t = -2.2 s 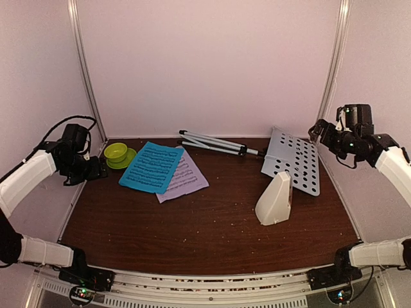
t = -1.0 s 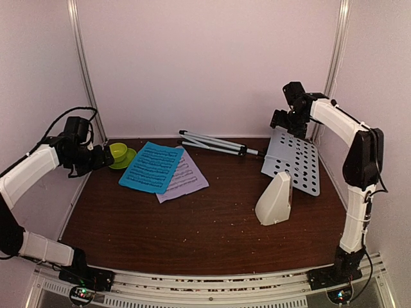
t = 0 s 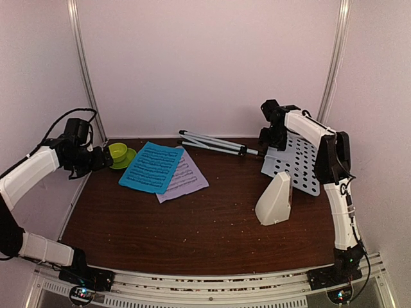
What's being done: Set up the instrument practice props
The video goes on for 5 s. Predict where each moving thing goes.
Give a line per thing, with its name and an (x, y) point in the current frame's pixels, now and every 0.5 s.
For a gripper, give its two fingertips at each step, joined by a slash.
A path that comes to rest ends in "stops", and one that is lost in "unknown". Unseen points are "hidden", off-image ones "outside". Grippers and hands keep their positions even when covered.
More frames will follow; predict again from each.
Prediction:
white music stand: (270, 156) (270, 157) (272, 155) (282, 135) (291, 107) (279, 72) (268, 56) (276, 54) (268, 58) (267, 57) (246, 61)
blue music sheet: (152, 167) (152, 167) (152, 167) (158, 167) (168, 164) (182, 159) (182, 159) (182, 159) (181, 160) (167, 171) (153, 180)
purple music sheet: (177, 175) (177, 175) (177, 175) (178, 176) (180, 177) (189, 173) (189, 173) (189, 173) (187, 174) (169, 188) (155, 199)
robot's left gripper: (91, 169)/(112, 161) (90, 170)/(112, 162) (91, 167)/(112, 160) (92, 167)/(113, 159) (93, 167)/(114, 159) (96, 164)/(117, 157) (134, 164)/(152, 159) (170, 172)/(187, 170) (167, 184)/(184, 183) (145, 196)/(164, 196) (128, 189)/(148, 189)
robot's right gripper: (264, 145)/(279, 149) (268, 149)/(275, 151) (271, 148)/(271, 148) (278, 136)/(278, 136) (278, 98)/(278, 98) (263, 71)/(263, 71) (258, 53)/(258, 53) (272, 53)/(272, 53) (265, 60)/(265, 60) (267, 61)/(267, 61) (253, 72)/(253, 72)

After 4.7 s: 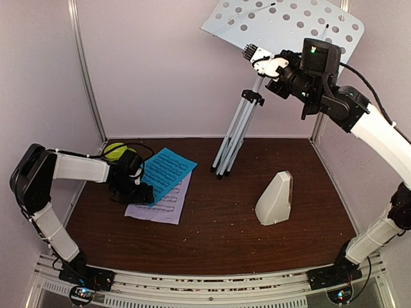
white music stand: (268, 56) (238, 63) (223, 67) (220, 68) (222, 65) (224, 64) (224, 72) (228, 72) (233, 76) (232, 79) (227, 79)
blue music sheet: (160, 176) (152, 181) stops
robot's left gripper: (135, 202)/(154, 202) (133, 160)/(152, 163) (169, 155)/(186, 166) (194, 148)/(207, 157) (200, 149)/(203, 151) (200, 148)/(202, 150) (206, 153)/(208, 155) stops
robot's right gripper: (267, 62)/(267, 62) (243, 77)/(243, 77) (226, 89)/(226, 89) (220, 87)/(221, 87) (222, 80)/(222, 80) (224, 80)/(224, 80) (221, 94)/(221, 94) (224, 97)/(227, 87) (221, 103)/(232, 70) (221, 99)/(242, 55) (225, 141)/(246, 95)

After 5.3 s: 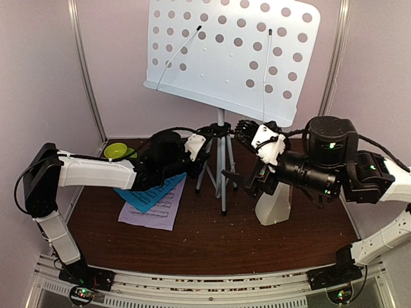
white music stand: (227, 79) (227, 80) (226, 80) (227, 80) (228, 82) (224, 81) (220, 77) (214, 72) (210, 79) (214, 78) (214, 78)
robot's left gripper: (208, 154)/(209, 156) (207, 154)/(209, 156) (207, 154)/(209, 156) (206, 154)/(208, 156) (206, 160)/(208, 162) (204, 169)/(206, 171) (200, 158)/(202, 160) (197, 152)/(199, 154) (197, 159)/(199, 161) stops
robot's right gripper: (224, 171)/(244, 133) (225, 171)/(241, 161) (220, 170)/(233, 165) (221, 171)/(224, 169) (229, 177)/(231, 175) (235, 185)/(237, 183) (229, 171)/(232, 169) (227, 161)/(230, 159) (228, 168)/(230, 166) stops

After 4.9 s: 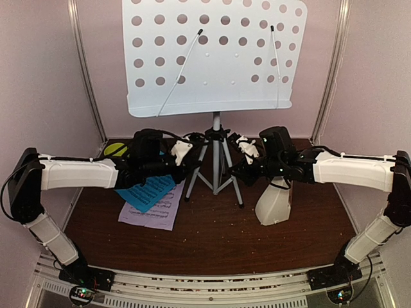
robot's left gripper: (198, 161)/(199, 163) (198, 159)/(200, 162) (183, 156)/(194, 172) (167, 159)/(183, 177) (176, 167)/(191, 181) (184, 174)/(195, 184) (191, 176)/(198, 182) (194, 178)/(197, 181) (195, 179)/(197, 181) (192, 185)/(193, 187) (184, 193)/(186, 195)
robot's right gripper: (231, 169)/(233, 168) (229, 169)/(233, 167) (229, 163)/(240, 156) (230, 178)/(245, 165) (226, 185)/(240, 173) (226, 192)/(238, 183) (226, 189)/(235, 183) (227, 187)/(233, 183) (229, 187)/(231, 185) (237, 193)/(239, 191) (242, 201)/(244, 200)

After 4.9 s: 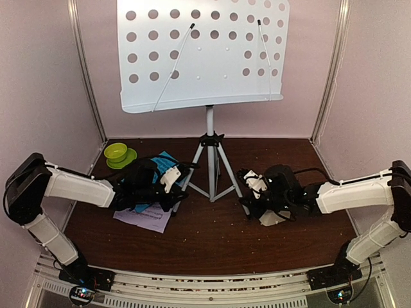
white music stand: (205, 76) (218, 76) (221, 71) (219, 72) (218, 70) (220, 67) stops
robot's left gripper: (185, 192)/(186, 194) (191, 189)/(192, 191) (194, 179)/(195, 181) (185, 184)/(187, 186) (186, 180)/(188, 182) (189, 174)/(190, 176) (184, 170)/(189, 176) (141, 157)/(154, 159) (108, 167)/(120, 160) (112, 177)/(122, 170) (114, 176)/(121, 171)
robot's right gripper: (241, 200)/(243, 198) (244, 202)/(246, 201) (243, 193)/(245, 192) (246, 203)/(248, 202) (241, 201)/(243, 199) (240, 193)/(243, 192) (235, 201)/(245, 194) (231, 201)/(251, 188) (231, 198)/(252, 184) (231, 198)/(252, 184) (230, 195)/(251, 181)

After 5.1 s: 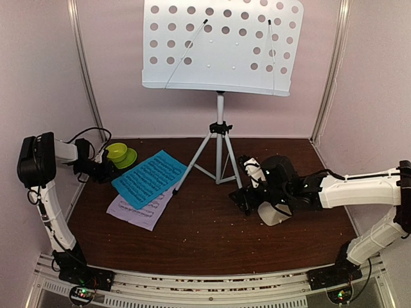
blue music sheet: (150, 179) (155, 183) (155, 183) (156, 182) (157, 182) (156, 182) (155, 183) (153, 179) (148, 171) (130, 153) (139, 177)
robot's left gripper: (115, 179)/(121, 174) (121, 191)/(125, 187) (124, 191)/(130, 184) (131, 178)/(136, 173) (135, 182)/(139, 178) (135, 177)/(140, 172) (135, 179)/(141, 172) (135, 179)/(138, 176) (132, 163)/(132, 163) (120, 149)/(120, 149) (129, 171)/(129, 171)
robot's right gripper: (230, 195)/(251, 181) (230, 193)/(251, 179) (230, 194)/(251, 179) (230, 194)/(251, 179) (230, 194)/(251, 179) (230, 194)/(251, 179) (231, 194)/(252, 179) (231, 194)/(251, 179) (227, 187)/(248, 173) (224, 180)/(245, 165) (225, 176)/(243, 155)

